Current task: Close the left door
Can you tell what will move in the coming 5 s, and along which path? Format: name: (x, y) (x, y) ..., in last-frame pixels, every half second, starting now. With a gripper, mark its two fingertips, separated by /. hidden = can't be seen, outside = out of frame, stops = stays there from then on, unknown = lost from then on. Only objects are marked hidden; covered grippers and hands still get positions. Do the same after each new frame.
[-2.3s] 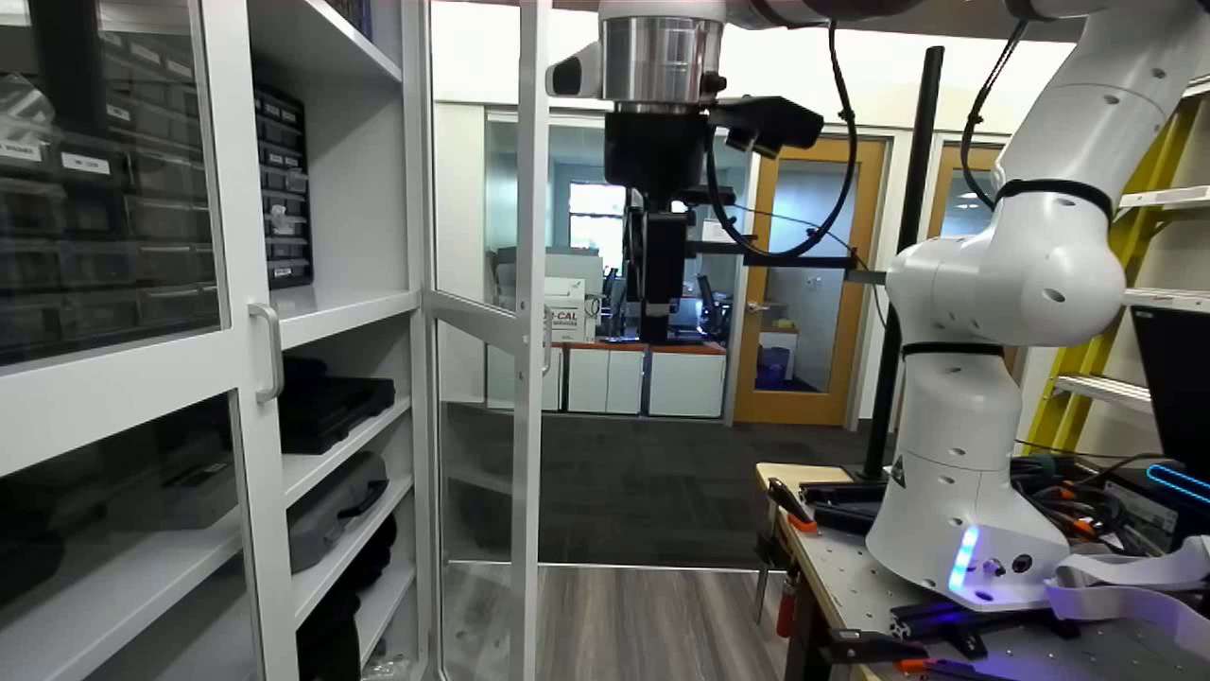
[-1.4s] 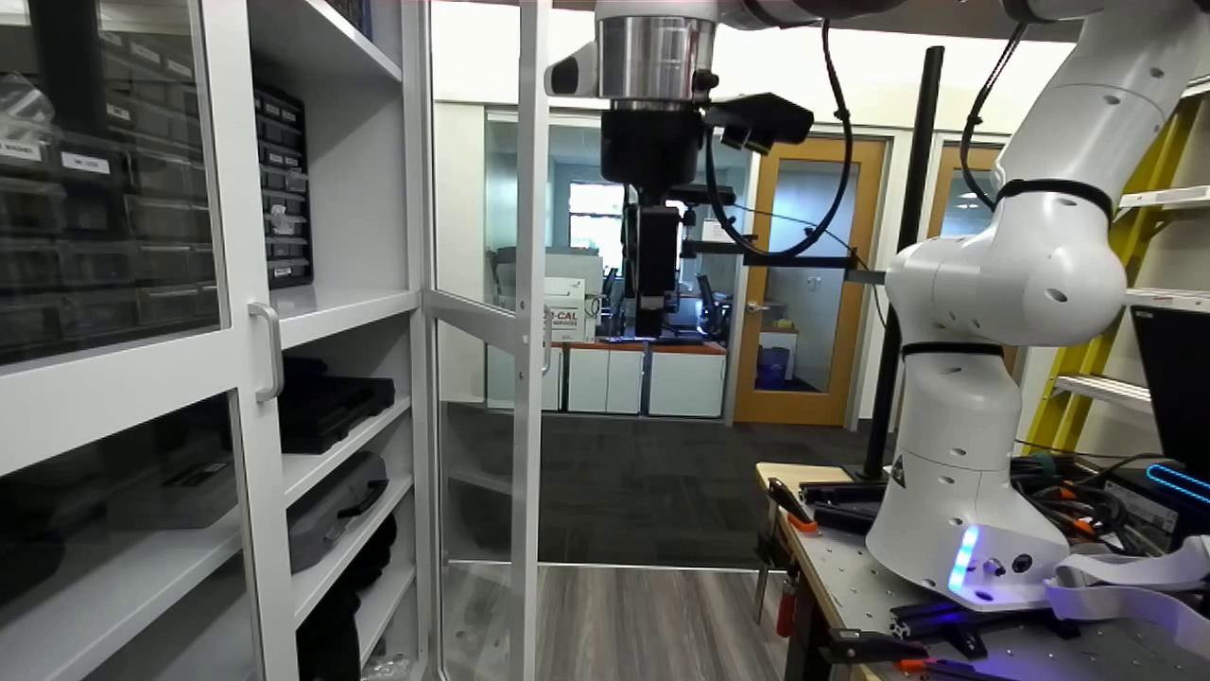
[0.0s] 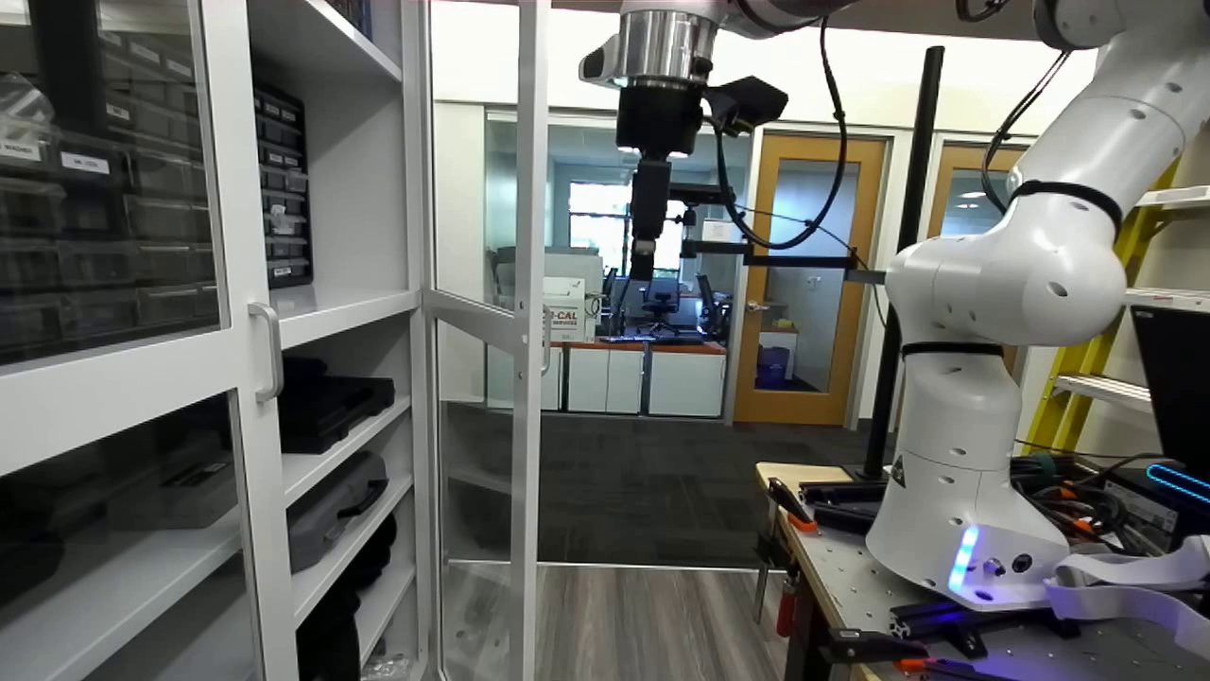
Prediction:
gripper: (637, 262)/(638, 278) (637, 260)/(637, 269) (630, 262)/(627, 267) (611, 267)/(608, 272) (601, 266)/(600, 269) (589, 263)/(593, 264) (574, 274)/(581, 276) (562, 292)/(573, 297) (557, 293)/(571, 298) (563, 304)/(579, 309) (560, 303)/(581, 309)

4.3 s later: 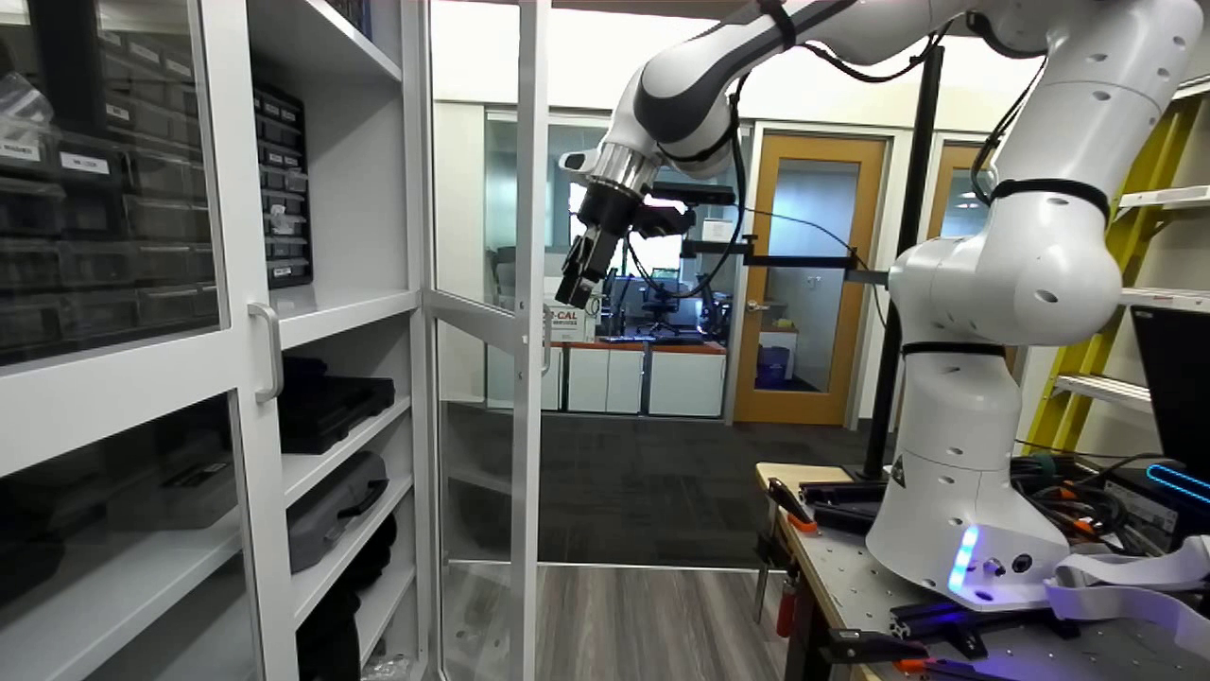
gripper: (562, 301)/(576, 306) (562, 303)/(580, 309) (561, 308)/(582, 314) (566, 319)/(579, 323) (571, 316)/(596, 324) (570, 315)/(602, 325) (574, 317)/(607, 326) (578, 319)/(611, 327) (577, 319)/(610, 327) (572, 310)/(602, 320) (538, 328)/(562, 342)

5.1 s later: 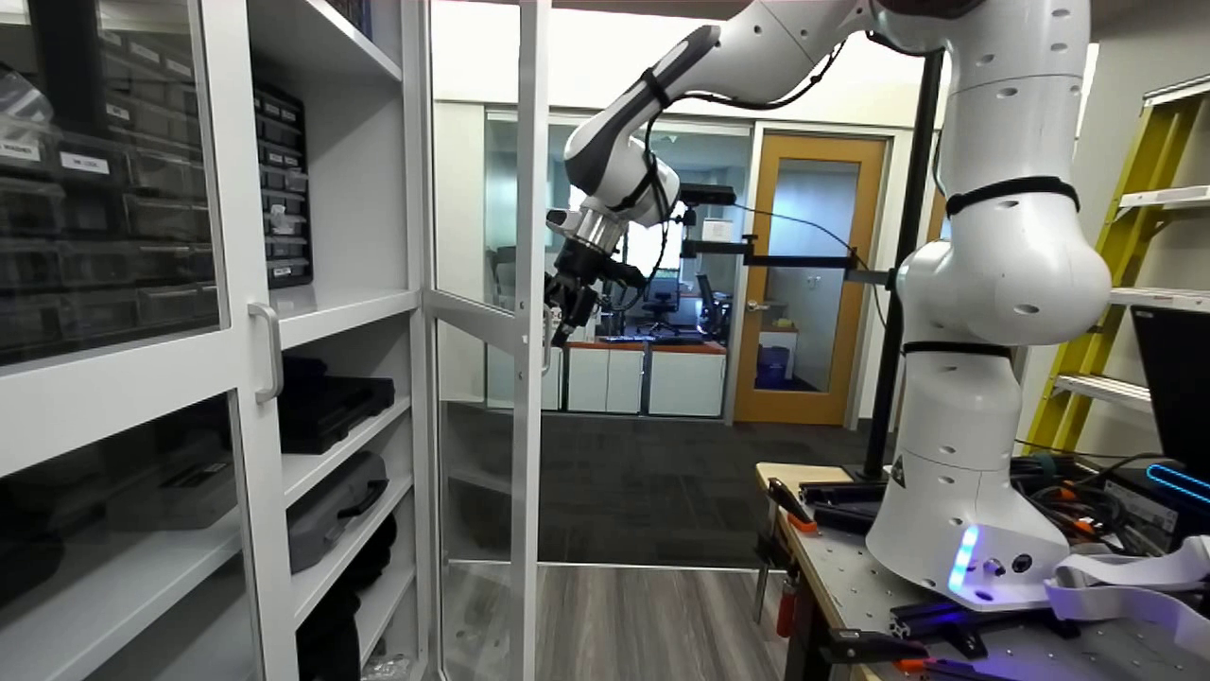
gripper: (533, 331)/(557, 346) (527, 334)/(551, 349) (527, 334)/(551, 349) (528, 334)/(554, 349) (539, 320)/(563, 332) (548, 320)/(572, 325) (548, 330)/(572, 330) (541, 340)/(562, 339) (543, 341)/(551, 342) (541, 341)/(547, 342) (526, 342)/(531, 343)

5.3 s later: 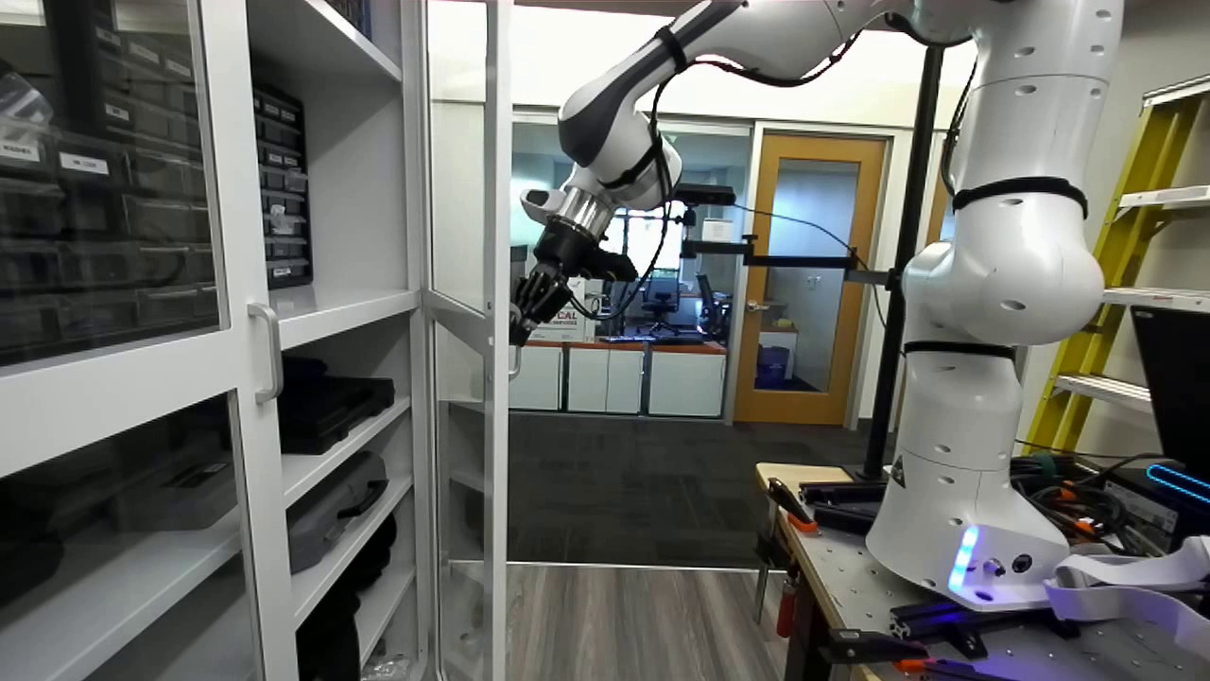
white-framed glass cabinet door: (469, 331) (451, 331) (426, 331) (395, 331) (369, 331) (359, 331) stops
gripper: (513, 342)/(517, 344) (485, 343)/(488, 345) (441, 343)/(443, 346) (390, 343)/(390, 346) (342, 342)/(339, 345) (305, 340)/(301, 343) (314, 357)/(306, 366) (357, 363)/(351, 387) (404, 353)/(400, 380) (443, 332)/(440, 356) unknown

